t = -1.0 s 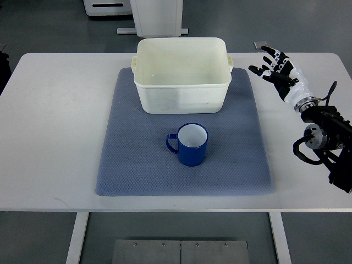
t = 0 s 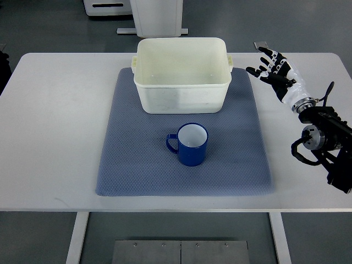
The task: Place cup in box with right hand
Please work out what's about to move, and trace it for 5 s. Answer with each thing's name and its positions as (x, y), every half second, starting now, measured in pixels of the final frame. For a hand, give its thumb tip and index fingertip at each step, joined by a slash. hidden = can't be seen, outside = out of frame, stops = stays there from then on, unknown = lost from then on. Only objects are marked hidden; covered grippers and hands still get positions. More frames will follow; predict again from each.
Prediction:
right robot hand: (246, 69)/(259, 48) (246, 65)/(258, 44) (244, 54)/(256, 31) (243, 43)/(254, 18) (219, 76)/(220, 41) (194, 110)/(185, 64) (181, 135)/(166, 85) (188, 147)/(174, 101) (191, 153)/(177, 109) (193, 158)/(180, 114) (195, 163)/(182, 121)

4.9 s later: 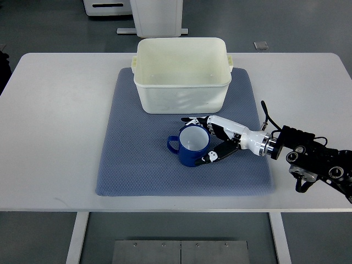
blue mug: (191, 145) (190, 149) (198, 127) (204, 77) (207, 54) (205, 52) (203, 60) (200, 73) (197, 85) stops
right robot hand: (195, 163)/(181, 119) (191, 162)/(184, 129) (201, 140)/(197, 104) (205, 90)/(202, 53) (204, 65)/(205, 30) (200, 61)/(207, 29) (199, 63)/(205, 32) (200, 67)/(203, 35) (200, 72)/(201, 39) (227, 62)/(234, 34) (254, 51)/(267, 28)

